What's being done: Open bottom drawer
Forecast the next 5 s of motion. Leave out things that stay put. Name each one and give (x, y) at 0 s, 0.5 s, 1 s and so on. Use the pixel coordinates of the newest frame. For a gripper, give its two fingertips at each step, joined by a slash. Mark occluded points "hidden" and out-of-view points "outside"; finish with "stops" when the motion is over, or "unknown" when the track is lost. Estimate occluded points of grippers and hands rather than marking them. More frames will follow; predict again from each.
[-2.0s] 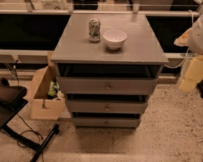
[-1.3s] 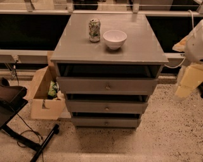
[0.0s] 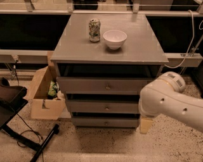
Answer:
robot gripper with yellow fingers: (143, 134)/(142, 125) (141, 136)/(140, 128) (137, 139)/(136, 131) (132, 142)/(132, 134) (127, 144)/(127, 137) (124, 144)/(125, 138) (123, 144)/(124, 138) (124, 143)/(124, 136) (123, 141)/(124, 135) (123, 140)/(124, 133) (123, 138)/(123, 132)

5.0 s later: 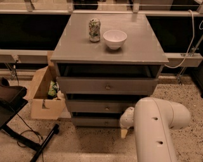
gray wooden drawer: (106, 120) (106, 120) (106, 120) (106, 120) (106, 121) (106, 123) (106, 123) (106, 124) (106, 127) (106, 129) (106, 129)
robot gripper with yellow fingers: (123, 138)/(123, 132) (123, 137)/(123, 131) (122, 137)/(123, 130) (122, 132)/(123, 123) (123, 130)/(123, 122) (124, 133)/(124, 125) (124, 140)/(124, 127) (124, 139)/(124, 128) (124, 142)/(124, 134) (124, 144)/(124, 138) (123, 144)/(123, 138)

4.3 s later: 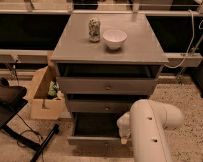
gray wooden drawer: (106, 129) (106, 129) (106, 129) (106, 129) (106, 129) (106, 129) (106, 131) (106, 134) (106, 136) stops
robot gripper with yellow fingers: (124, 144)/(124, 138) (123, 144)/(123, 138) (123, 144)/(123, 138) (122, 146)/(123, 139) (122, 154)/(122, 141) (123, 157)/(123, 142) (124, 157)/(124, 145) (124, 158)/(125, 149) (126, 159)/(126, 152) (126, 159)/(126, 153) (126, 160)/(126, 154)

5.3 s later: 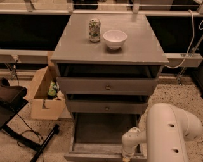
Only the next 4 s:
robot gripper with yellow fingers: (126, 161)/(126, 155) outside outside outside outside outside outside (139, 161)/(136, 158) outside

